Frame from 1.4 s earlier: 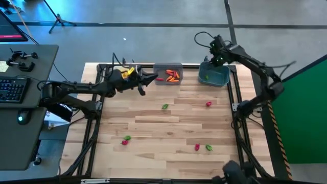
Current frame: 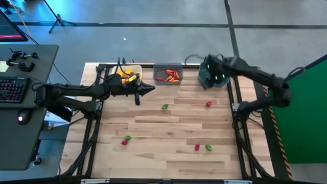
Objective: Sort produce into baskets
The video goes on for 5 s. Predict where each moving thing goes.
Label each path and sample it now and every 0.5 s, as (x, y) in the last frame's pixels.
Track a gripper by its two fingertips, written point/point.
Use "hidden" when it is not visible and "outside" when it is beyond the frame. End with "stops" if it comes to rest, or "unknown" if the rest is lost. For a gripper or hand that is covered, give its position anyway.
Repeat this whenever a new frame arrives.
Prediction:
green pepper: (209, 148) hidden hidden hidden hidden hidden hidden (219, 80) hidden hidden hidden
robot's left gripper: (155, 87)/(155, 87) (152, 90)/(152, 90) (152, 92)/(152, 92) (152, 93)/(152, 93) (152, 92)/(152, 92) (152, 91)/(152, 91) (152, 90)/(152, 90) (151, 90)/(151, 90) (149, 100)/(149, 100) (130, 123)/(130, 123) (118, 143)/(118, 144)
robot's right gripper: (207, 84)/(214, 81) (209, 128)/(214, 122) (207, 146)/(211, 140) (209, 149)/(213, 143) (207, 143)/(207, 142) (205, 95)/(205, 94) (213, 77)/(214, 77) (214, 78)/(219, 76) (204, 84)/(209, 81) (195, 92)/(200, 88) (195, 91)/(200, 87)

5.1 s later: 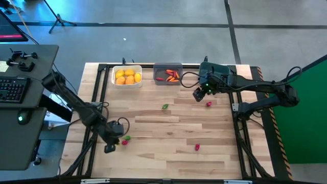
red pepper: (125, 143) (125, 143) (125, 143) (126, 144) (141, 124) (171, 87) (190, 79) (202, 73) (203, 72) (203, 74) hidden
robot's left gripper: (118, 142)/(118, 144) (122, 138)/(122, 144) (123, 139)/(122, 145) (124, 144)/(123, 146) (137, 131)/(137, 131) (170, 89)/(170, 89) (194, 76)/(194, 76) (204, 75)/(204, 75) (202, 73)/(202, 73) (200, 72)/(202, 73) (201, 71)/(201, 71)
robot's right gripper: (195, 91)/(200, 87) (195, 90)/(200, 86) (195, 90)/(200, 86) (195, 90)/(200, 86) (195, 89)/(200, 84) (205, 76)/(208, 73) (210, 70)/(212, 69) (211, 69)/(212, 68) (211, 68)/(212, 67) (211, 69)/(213, 67) (210, 70)/(211, 69)

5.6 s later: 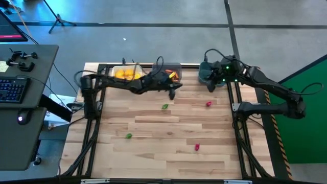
green pepper: (165, 106) (165, 106) (165, 106) (165, 108) (167, 98) hidden hidden hidden hidden hidden hidden
robot's left gripper: (183, 84)/(183, 84) (158, 97)/(158, 97) (146, 97)/(146, 97) (140, 101)/(140, 101) (139, 96)/(139, 96) (139, 89)/(139, 89) (137, 85)/(137, 85) (137, 85)/(137, 85) (138, 86)/(138, 86) (141, 87)/(141, 87) (146, 88)/(146, 88)
robot's right gripper: (203, 78)/(203, 78) (179, 95)/(179, 93) (167, 112)/(167, 105) (165, 110)/(165, 104) (165, 102)/(165, 102) (203, 76)/(203, 76) (206, 71)/(207, 71) (199, 74)/(203, 72) (200, 82)/(206, 81) (198, 112)/(205, 112) (209, 113)/(216, 116)

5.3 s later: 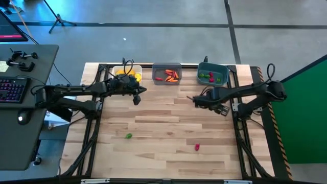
robot's left gripper: (146, 90)/(146, 90) (146, 90)/(146, 90) (145, 88)/(145, 88) (148, 84)/(148, 84) (145, 91)/(145, 91) (137, 108)/(137, 109) (128, 126)/(130, 130) (126, 138)/(128, 142) (127, 138)/(128, 140) (145, 131)/(145, 131) (139, 129)/(139, 133)
robot's right gripper: (208, 106)/(215, 110) (208, 102)/(213, 106) (209, 100)/(210, 100) (209, 76)/(209, 76) (209, 72)/(212, 72) (205, 71)/(212, 69) (204, 74)/(211, 71) (203, 72)/(210, 68) (203, 70)/(210, 67) (202, 68)/(208, 64) (198, 73)/(204, 69)

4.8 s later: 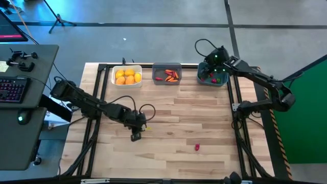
green pepper: hidden hidden hidden hidden hidden hidden (165, 96) (169, 77) (171, 77) (172, 76) (173, 73)
robot's left gripper: (142, 130)/(142, 130) (135, 124)/(134, 130) (135, 131)/(134, 136) (136, 136)/(138, 140) (137, 133)/(140, 137) (141, 131)/(141, 131) (167, 97)/(167, 97) (170, 80)/(170, 80) (172, 79)/(172, 79) (172, 79)/(172, 80) (171, 76)/(171, 79)
robot's right gripper: (199, 71)/(205, 66) (197, 75)/(202, 70) (197, 76)/(202, 70) (197, 76)/(202, 70) (197, 76)/(202, 70) (195, 76)/(199, 70) (180, 86)/(180, 80) (175, 77)/(176, 71) (171, 75)/(172, 72) (172, 73)/(172, 73) (176, 62)/(176, 62)

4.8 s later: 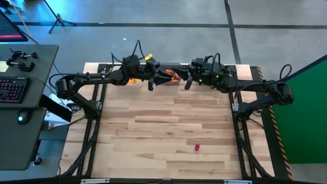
green pepper: (173, 73) hidden hidden (218, 76) hidden (218, 76) (218, 76) (218, 76) (218, 76) (218, 76) hidden
robot's left gripper: (172, 77)/(171, 79) (169, 74)/(169, 77) (168, 73)/(168, 76) (169, 74)/(169, 76) (163, 82)/(163, 82) (156, 87)/(156, 87) (149, 95)/(149, 95) (138, 101)/(138, 101) (134, 101)/(134, 101) (133, 99)/(133, 99) (131, 98)/(131, 98)
robot's right gripper: (173, 68)/(173, 68) (199, 60)/(199, 60) (213, 67)/(213, 67) (213, 71)/(217, 71) (199, 87)/(206, 86) (199, 115)/(207, 115) (199, 144)/(207, 145) (195, 146)/(201, 146) (195, 146)/(195, 146) (190, 127)/(190, 127) (199, 88)/(199, 88)

